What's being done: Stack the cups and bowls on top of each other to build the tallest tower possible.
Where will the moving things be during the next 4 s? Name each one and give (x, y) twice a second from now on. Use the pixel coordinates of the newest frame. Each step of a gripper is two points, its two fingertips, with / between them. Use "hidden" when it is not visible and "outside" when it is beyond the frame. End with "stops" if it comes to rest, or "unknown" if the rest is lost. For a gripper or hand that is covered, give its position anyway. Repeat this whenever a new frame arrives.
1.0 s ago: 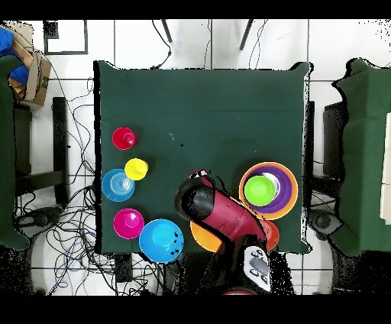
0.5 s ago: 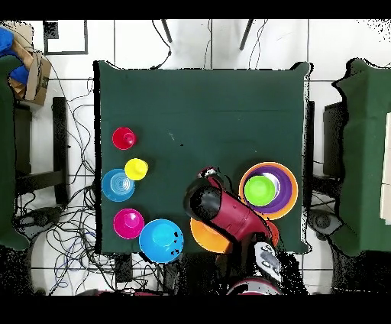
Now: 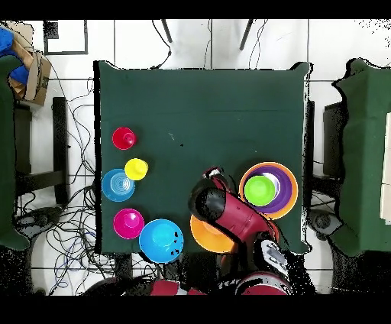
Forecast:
gripper: (220, 172)/(226, 181) (218, 176)/(225, 185) (218, 176)/(225, 185) (222, 167)/(229, 176) (226, 158)/(233, 168) (225, 157)/(232, 168) (214, 157)/(222, 167) (206, 166)/(214, 176) (204, 180)/(212, 189)

